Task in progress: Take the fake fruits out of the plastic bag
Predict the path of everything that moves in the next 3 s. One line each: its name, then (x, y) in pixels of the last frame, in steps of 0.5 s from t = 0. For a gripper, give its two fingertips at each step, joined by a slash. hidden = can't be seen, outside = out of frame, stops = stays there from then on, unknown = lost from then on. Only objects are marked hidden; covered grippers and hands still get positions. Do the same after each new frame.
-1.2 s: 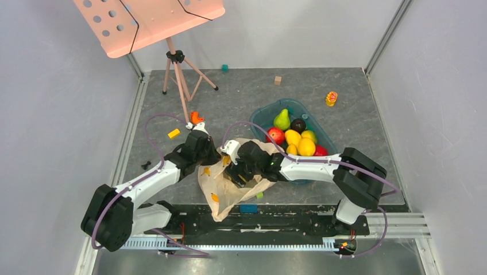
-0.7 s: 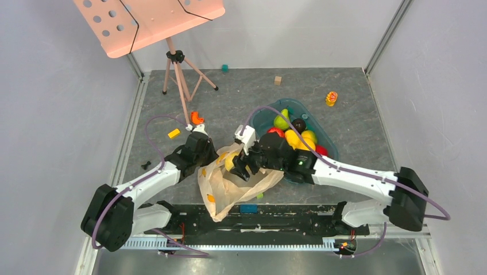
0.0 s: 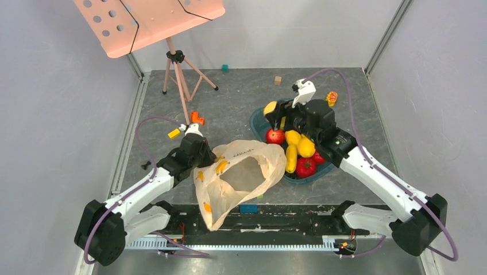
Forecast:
banana-print plastic bag: (234, 178) (233, 180) (231, 177) (226, 173) (225, 173) (223, 170) (221, 169)
round yellow fake fruit: (273, 111) (290, 118) (296, 123) stops
robot's left gripper: (215, 156)/(215, 156) (213, 155)/(213, 155) (213, 138)/(213, 138) (213, 135)/(213, 135) (206, 138)/(222, 136) (194, 135)/(214, 132) (185, 146)/(206, 144)
robot's right gripper: (266, 115)/(282, 110) (283, 119)/(299, 117) (290, 121)/(307, 118) (289, 120)/(309, 118) (292, 116)/(315, 113) (299, 124)/(323, 121) (304, 140)/(327, 136)

